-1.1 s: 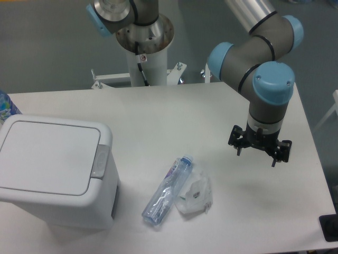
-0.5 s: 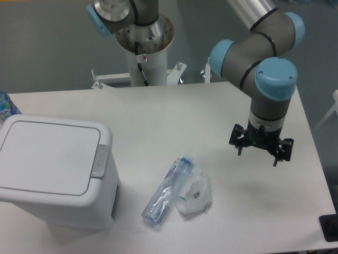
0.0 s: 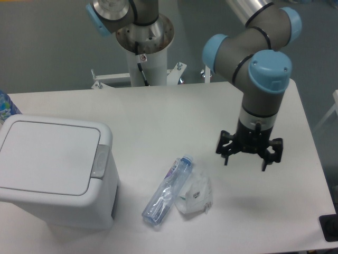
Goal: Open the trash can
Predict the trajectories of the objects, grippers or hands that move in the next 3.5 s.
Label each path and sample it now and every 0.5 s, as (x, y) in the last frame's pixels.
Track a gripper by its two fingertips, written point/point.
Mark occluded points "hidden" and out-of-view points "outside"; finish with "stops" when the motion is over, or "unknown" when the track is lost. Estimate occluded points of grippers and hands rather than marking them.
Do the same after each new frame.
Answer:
white trash can lid: (48, 157) (48, 157) (48, 157) (48, 157) (33, 149) (8, 136) (9, 141) (9, 141)
gripper: (263, 168)/(228, 163) (232, 172)/(196, 171) (189, 179)/(149, 178) (152, 171)/(110, 167) (147, 173)/(106, 168) (145, 173)/(105, 168) (156, 174)/(116, 171) (238, 184)/(199, 190)

